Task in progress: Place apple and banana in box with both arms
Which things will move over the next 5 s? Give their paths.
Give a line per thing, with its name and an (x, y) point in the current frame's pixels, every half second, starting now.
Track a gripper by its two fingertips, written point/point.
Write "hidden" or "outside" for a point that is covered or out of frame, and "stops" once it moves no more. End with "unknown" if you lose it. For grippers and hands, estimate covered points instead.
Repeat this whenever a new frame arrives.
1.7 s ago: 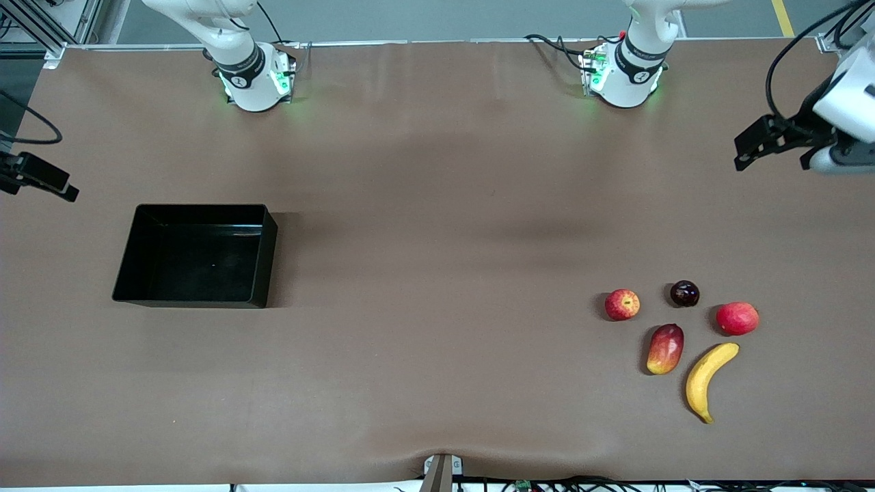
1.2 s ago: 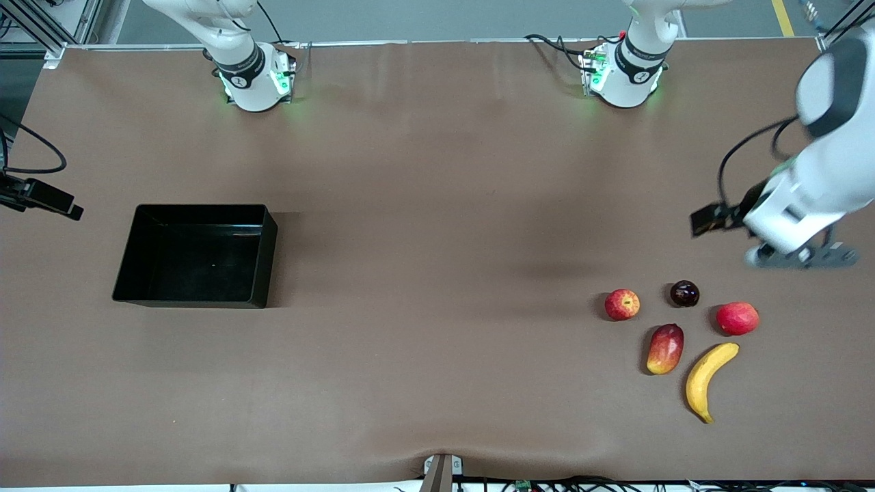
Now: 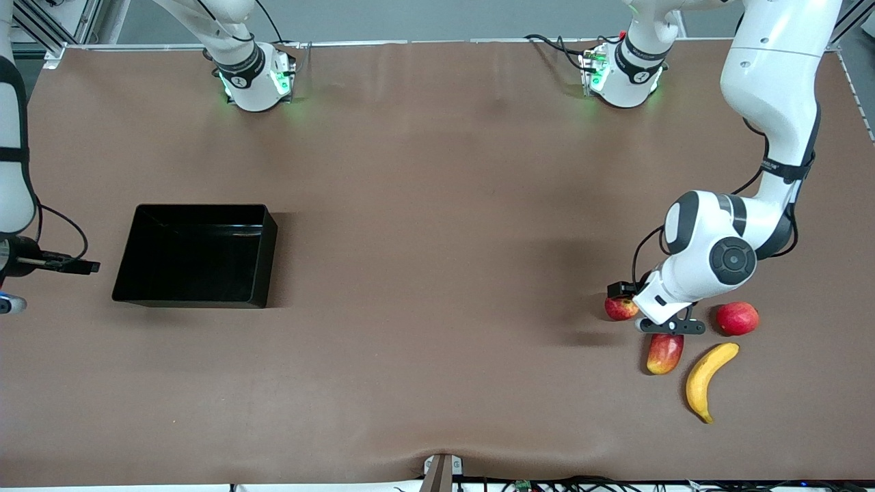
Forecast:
black box: (195, 256) (195, 256) (195, 256) (218, 246) (241, 237) (271, 227) (365, 232) (424, 233) (433, 238) (443, 242) (451, 246)
red-yellow apple: (622, 305) (622, 305) (626, 309) (651, 293) (675, 277) (699, 262) (708, 256) (715, 253) hidden hidden hidden
robot's left gripper: (614, 296)/(651, 298) (607, 303)/(643, 305) (616, 308)/(642, 309) (637, 300)/(666, 301) (660, 281)/(691, 281) (683, 262)/(716, 260) (692, 258)/(725, 255) (699, 254)/(732, 251) (665, 251)/(697, 245) (604, 243)/(635, 238) (519, 236)/(549, 237)
robot's right gripper: (56, 257)/(95, 267) (97, 252)/(127, 260) (119, 250)/(136, 253) (131, 244)/(133, 244) (136, 235)/(138, 235) (200, 234)/(202, 233) (295, 231)/(297, 231) (354, 227)/(356, 227) (384, 236)/(386, 236) (367, 234)/(389, 235) (290, 238)/(330, 242)

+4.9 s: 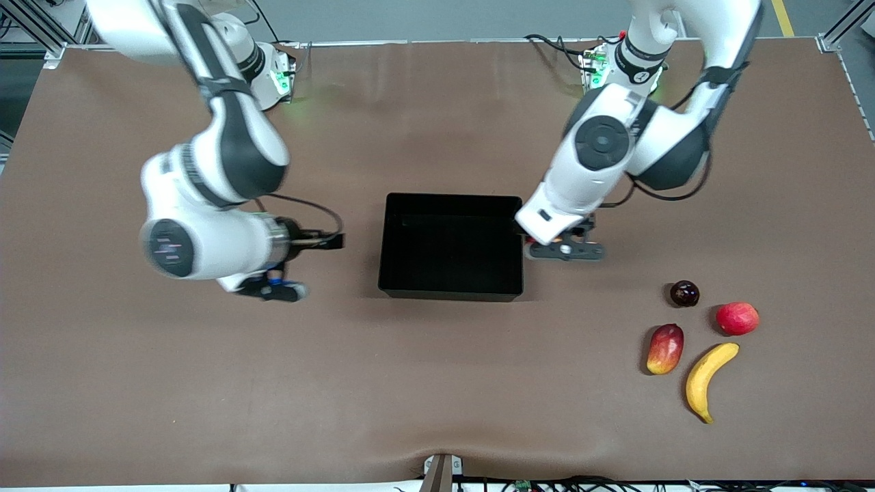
robot's left gripper: (529, 237)/(559, 238) (482, 230)/(510, 233) (473, 227)/(500, 228) (465, 235)/(490, 236) (460, 233)/(485, 233) (451, 237)/(487, 238) (508, 266)/(552, 263) (607, 300)/(652, 304) (669, 321)/(714, 333) (696, 339)/(735, 365) (700, 358)/(738, 386)
robot's right gripper: (301, 234)/(342, 237) (233, 258)/(274, 265) (108, 260)/(150, 266) (63, 224)/(116, 228) (50, 201)/(106, 200) (22, 198)/(81, 198) (18, 192)/(75, 193) (20, 191)/(77, 192) (22, 184)/(78, 185) stops

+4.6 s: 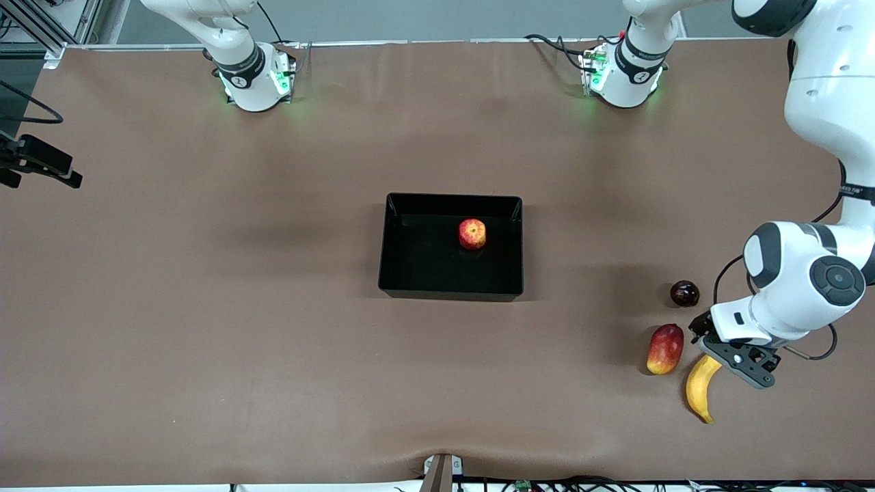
yellow banana: (706, 380) (706, 380) (707, 383) (719, 397) (722, 406) (673, 378) (622, 349) (554, 312) (487, 275) (429, 244) (427, 249)
robot's left gripper: (696, 342)/(736, 369) (698, 360)/(736, 387) (696, 367)/(718, 383) (708, 378)/(722, 389) (716, 388)/(733, 399) (681, 369)/(698, 376) (600, 342)/(617, 345) (507, 296)/(523, 296) (438, 250)/(454, 249) (411, 242)/(425, 242) (411, 248)/(425, 249)

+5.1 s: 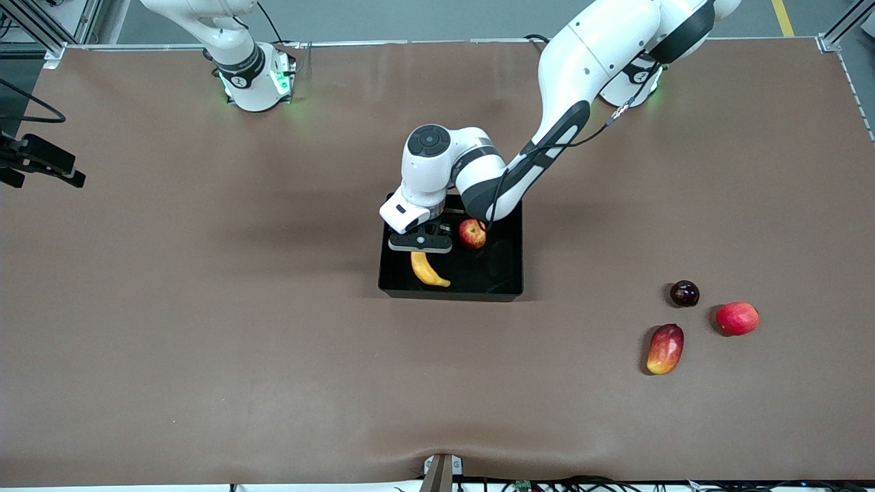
robot's left gripper: (410, 249)/(424, 249) (411, 251)/(424, 252) (406, 252)/(431, 254) (418, 275)/(458, 274) (490, 286)/(535, 277) (594, 270)/(645, 257) (651, 241)/(708, 233) (695, 221)/(754, 218) (723, 189)/(785, 187) (723, 155)/(784, 154) (729, 154)/(789, 154)
robot's right gripper: (24, 182)/(80, 182) (24, 182)/(80, 182) (24, 182)/(80, 182) (23, 182)/(80, 182) (22, 182)/(78, 182) (22, 182)/(78, 182) (22, 182)/(79, 182) (22, 182)/(78, 182) (36, 197)/(91, 197) (80, 218)/(133, 213) (65, 217)/(120, 214)

